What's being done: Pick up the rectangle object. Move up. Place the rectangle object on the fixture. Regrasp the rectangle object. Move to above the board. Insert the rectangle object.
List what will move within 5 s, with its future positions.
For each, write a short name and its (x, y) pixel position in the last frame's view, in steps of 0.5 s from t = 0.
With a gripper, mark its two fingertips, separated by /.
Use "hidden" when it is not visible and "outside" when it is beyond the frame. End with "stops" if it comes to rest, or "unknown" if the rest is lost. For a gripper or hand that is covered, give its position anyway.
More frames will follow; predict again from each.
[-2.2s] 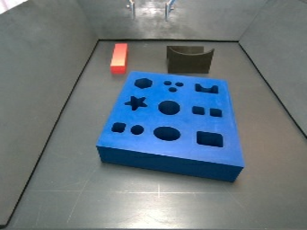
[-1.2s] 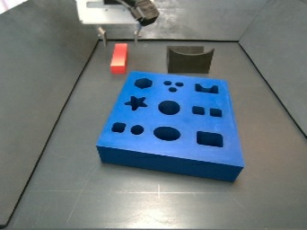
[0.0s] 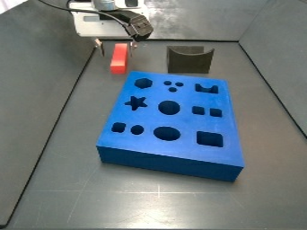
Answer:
red rectangular block: (119, 59) (118, 59) (117, 59) (116, 53) (116, 48) (115, 40) (115, 32) (113, 22) (114, 9) hidden hidden
gripper: (132, 56)/(106, 57) (124, 57)/(113, 57) (124, 57)/(113, 57) (124, 54)/(112, 54) (124, 44)/(112, 45) (125, 37)/(112, 38) (124, 28)/(111, 29) (123, 19)/(109, 20) (121, 6)/(107, 7) outside outside

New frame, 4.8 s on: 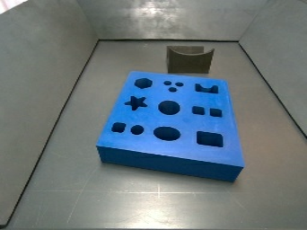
red rectangular block: hidden hidden hidden hidden (162, 4) (167, 5) (176, 6) (184, 6) (185, 15) (184, 32) (186, 39)
gripper: outside outside outside outside (168, 0)/(152, 1) (177, 4)/(161, 4) (185, 5)/(170, 5) (193, 5)/(177, 6) (194, 13)/(179, 13) (191, 34)/(177, 34) (195, 47)/(182, 47)

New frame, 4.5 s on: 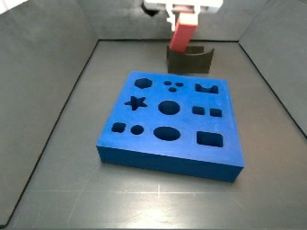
red rectangular block: (184, 32) (186, 39) (188, 46) (189, 51) stops
gripper: (191, 34)/(177, 34) (195, 47)/(182, 47) (206, 45)/(177, 45) (211, 24)/(180, 24) (217, 6)/(183, 6) outside outside outside outside outside outside

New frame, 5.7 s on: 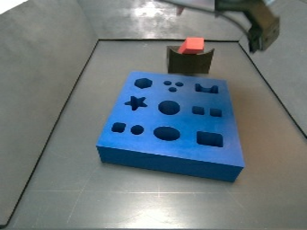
red rectangular block: (189, 51) (189, 51) (190, 49) (191, 32) (191, 9) hidden hidden hidden hidden hidden (145, 2)
gripper: (214, 16)/(181, 14) (210, 38)/(179, 38) (202, 53)/(184, 53) (201, 36)/(187, 36) (203, 8)/(188, 9) outside outside outside outside outside outside

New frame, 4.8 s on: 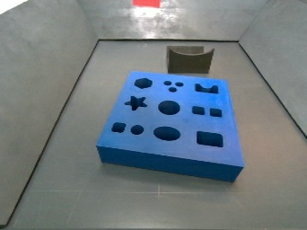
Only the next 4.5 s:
red rectangular block: (146, 1) (143, 3) (160, 7) (183, 11) (205, 28) (220, 46) (223, 66) (222, 85) (220, 95) (216, 105)
gripper: outside outside outside outside outside (245, 19)/(208, 22) (240, 62)/(206, 64) (239, 77)/(207, 79) (239, 89)/(209, 90) (235, 94)/(206, 95)

